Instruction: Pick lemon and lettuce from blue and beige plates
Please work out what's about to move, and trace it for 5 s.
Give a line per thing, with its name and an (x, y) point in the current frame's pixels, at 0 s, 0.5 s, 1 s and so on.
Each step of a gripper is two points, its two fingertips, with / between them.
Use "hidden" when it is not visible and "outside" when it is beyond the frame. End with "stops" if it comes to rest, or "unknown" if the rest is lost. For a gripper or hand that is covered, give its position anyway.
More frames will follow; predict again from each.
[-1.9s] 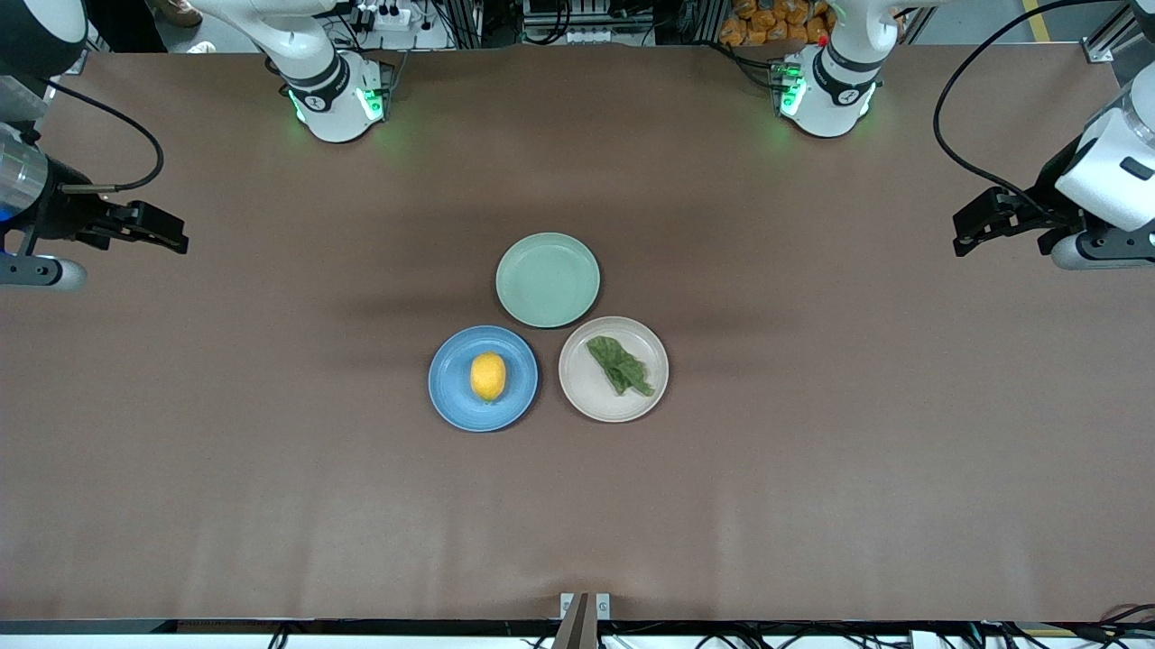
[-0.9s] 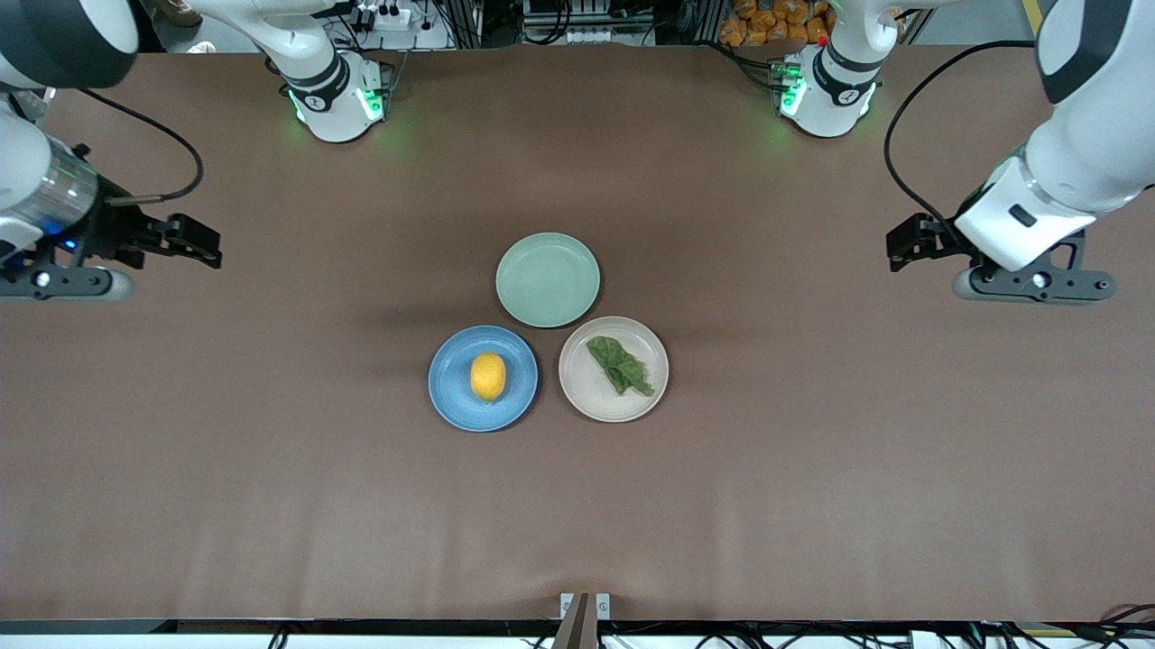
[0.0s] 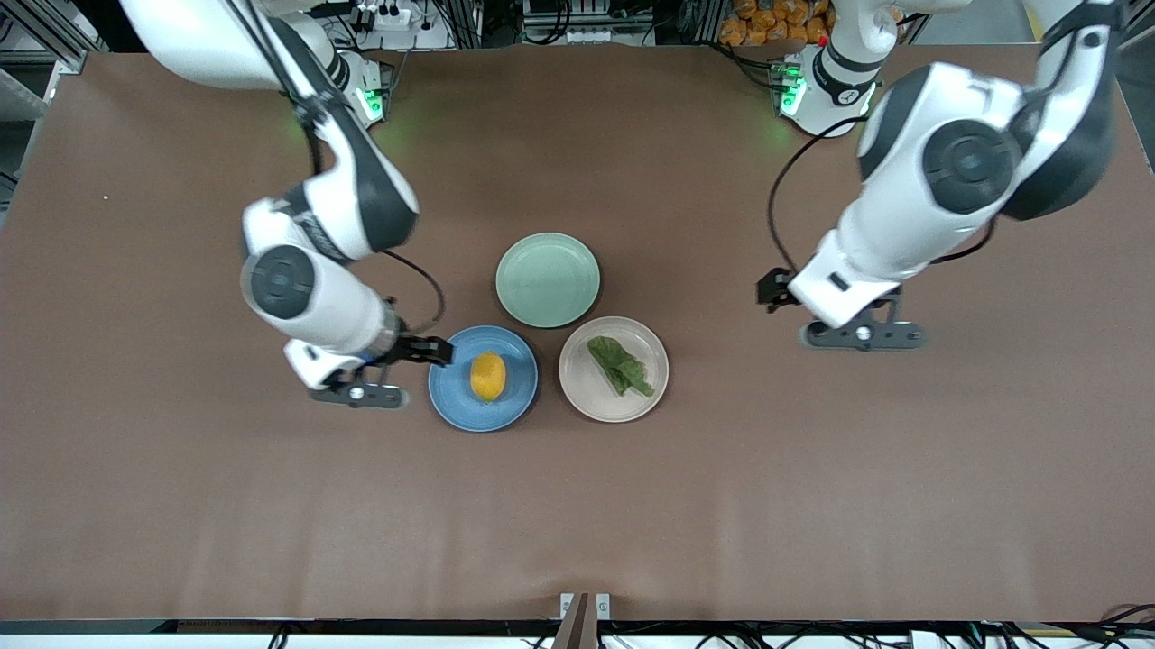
yellow lemon: (487, 377) (487, 377) (487, 377) (487, 377) (459, 374) (324, 362) (221, 373) (237, 375) (254, 376) (269, 377) (271, 377)
green lettuce leaf: (621, 366) (621, 366) (621, 366) hidden hidden hidden hidden hidden hidden (800, 360) (873, 352)
robot's left gripper: (767, 308)/(832, 309) (679, 328)/(738, 327) (632, 355)/(684, 349) (602, 367)/(643, 361) (599, 370)/(629, 365) (610, 370)/(615, 369) (610, 372)/(612, 371) (619, 373)/(622, 372) (687, 379)/(690, 378) (793, 373)/(796, 373) (874, 361)/(877, 361)
robot's right gripper: (391, 356)/(444, 361) (453, 367)/(501, 372) (457, 378)/(504, 383) (469, 376)/(502, 382) (450, 375)/(481, 382) (306, 365)/(341, 366) (203, 383)/(236, 379) (230, 385)/(260, 382) (249, 379)/(278, 378) (248, 380)/(282, 380) (202, 362)/(252, 358)

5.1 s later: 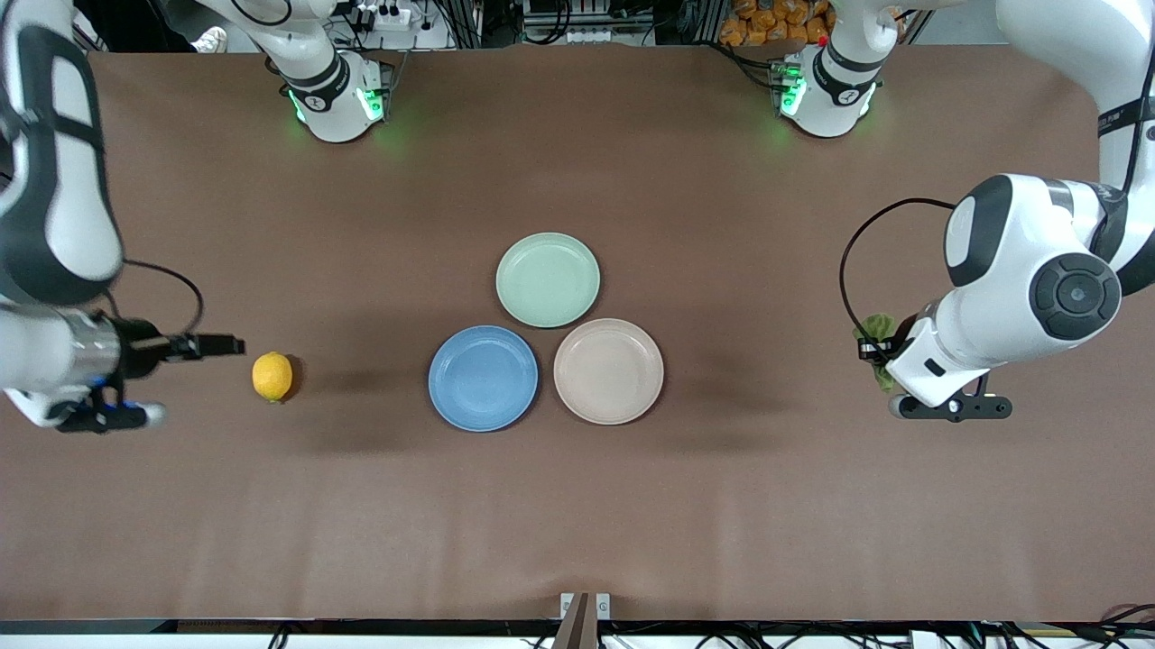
green lettuce leaf: (883, 352) (866, 353) (857, 350) (846, 363) (836, 373) stops
robot's left gripper: (877, 359)/(880, 359) (861, 357)/(863, 357) (850, 352)/(853, 352) (839, 366)/(842, 366) (822, 375)/(853, 376) (842, 385)/(898, 385) (884, 343)/(954, 343) (909, 301)/(986, 300) (917, 287)/(995, 286) (932, 272)/(1013, 273) (929, 257)/(1006, 262)
robot's right gripper: (189, 350)/(241, 346) (92, 228)/(162, 221) (109, 212)/(182, 207) (123, 234)/(196, 230) (128, 229)/(200, 225) (121, 226)/(193, 223) (122, 225)/(194, 223) (122, 227)/(195, 224) (104, 229)/(176, 229) stops

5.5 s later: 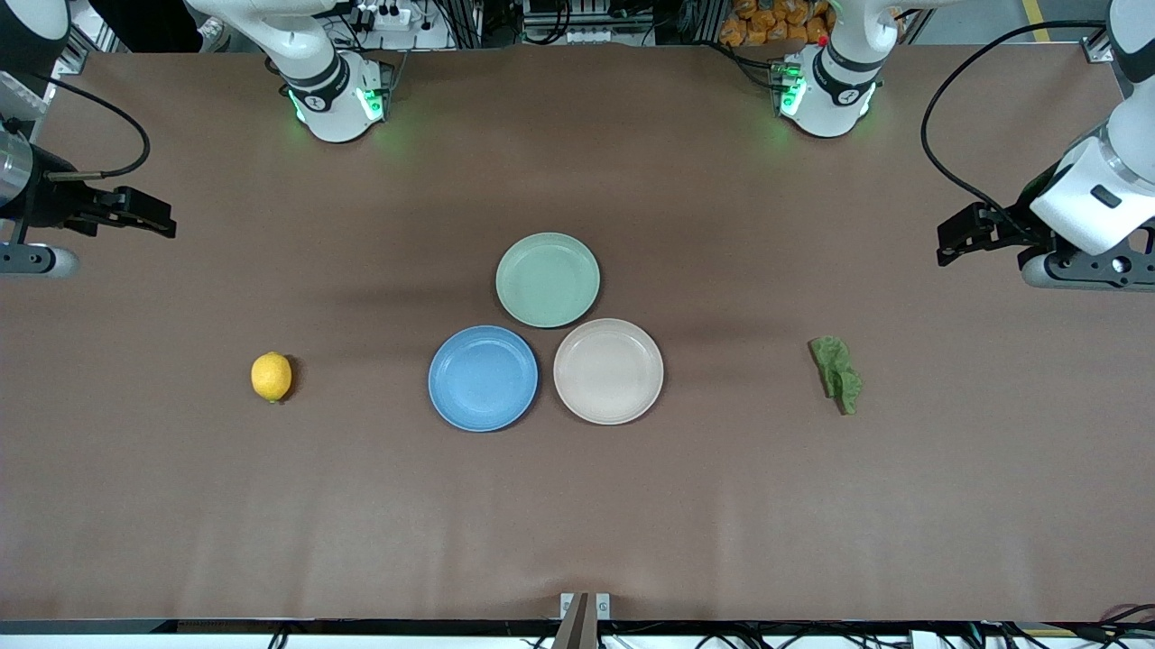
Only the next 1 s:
robot's left gripper: (942, 261)/(1016, 264) (963, 262)/(1038, 263) (966, 262)/(1044, 263)

